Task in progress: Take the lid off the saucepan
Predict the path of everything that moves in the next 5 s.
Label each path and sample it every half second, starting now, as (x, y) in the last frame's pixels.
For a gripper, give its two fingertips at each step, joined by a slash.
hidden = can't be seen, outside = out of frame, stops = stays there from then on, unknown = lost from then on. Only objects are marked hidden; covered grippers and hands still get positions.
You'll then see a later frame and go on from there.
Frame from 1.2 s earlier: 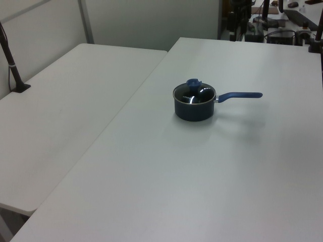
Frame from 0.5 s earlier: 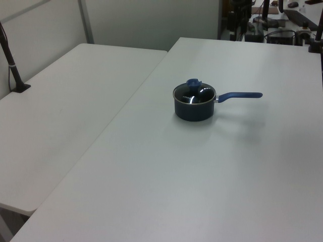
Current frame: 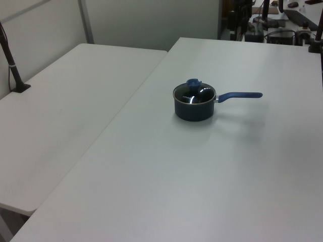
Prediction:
glass lid with blue knob: (194, 93) (194, 93) (194, 93) (194, 93) (194, 93) (194, 93) (194, 93) (194, 93) (194, 93) (193, 91) (189, 90)
gripper: (244, 32)/(233, 40) (244, 32)/(234, 40) (244, 32)/(234, 40) (245, 32)/(234, 39) (241, 32)/(230, 40) (232, 38)/(219, 45) (216, 55)/(201, 61) (210, 74)/(195, 81) (203, 81)/(187, 88) (198, 86)/(188, 90) (195, 78)/(184, 82)

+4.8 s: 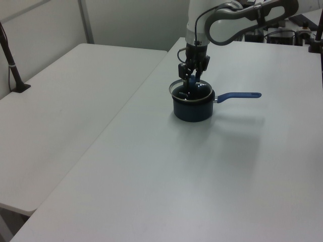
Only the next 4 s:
glass lid with blue knob: (191, 89) (186, 92) (196, 111) (204, 141) (206, 156) (205, 161) stops
gripper: (196, 82)/(186, 86) (191, 83)/(181, 88) (202, 102)/(193, 109) (210, 134)/(201, 144) (210, 146)/(201, 157) (211, 151)/(203, 162) (212, 142)/(198, 158) (215, 95)/(202, 108) (234, 43)/(225, 52)

